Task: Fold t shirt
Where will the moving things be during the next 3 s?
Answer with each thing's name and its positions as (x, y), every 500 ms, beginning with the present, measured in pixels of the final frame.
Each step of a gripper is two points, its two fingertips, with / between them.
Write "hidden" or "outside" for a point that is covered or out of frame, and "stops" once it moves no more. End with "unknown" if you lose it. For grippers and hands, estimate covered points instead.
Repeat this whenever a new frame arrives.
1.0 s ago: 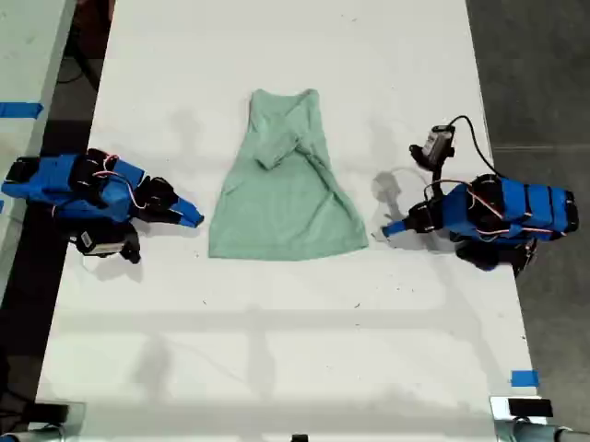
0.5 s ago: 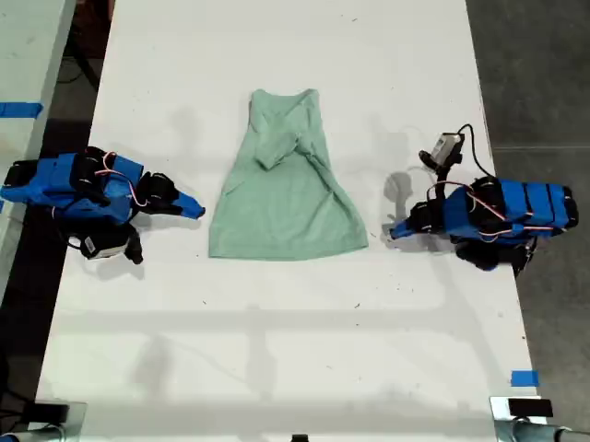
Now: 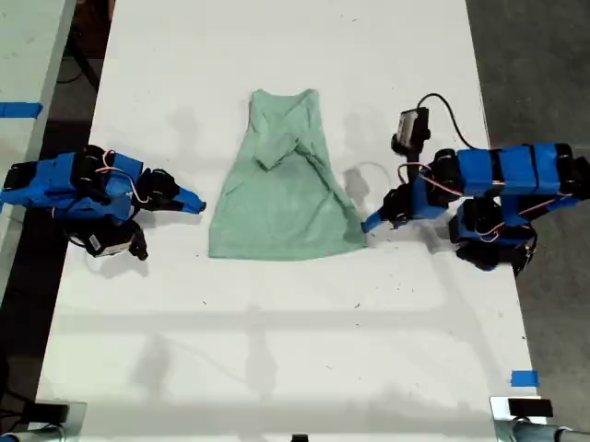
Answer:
right gripper: (361, 226)/(366, 231) (339, 229)/(344, 234) (353, 224)/(357, 227) (301, 245)/(305, 250) (308, 230)/(312, 235) (359, 225)/(362, 231) (381, 229)/(385, 236)

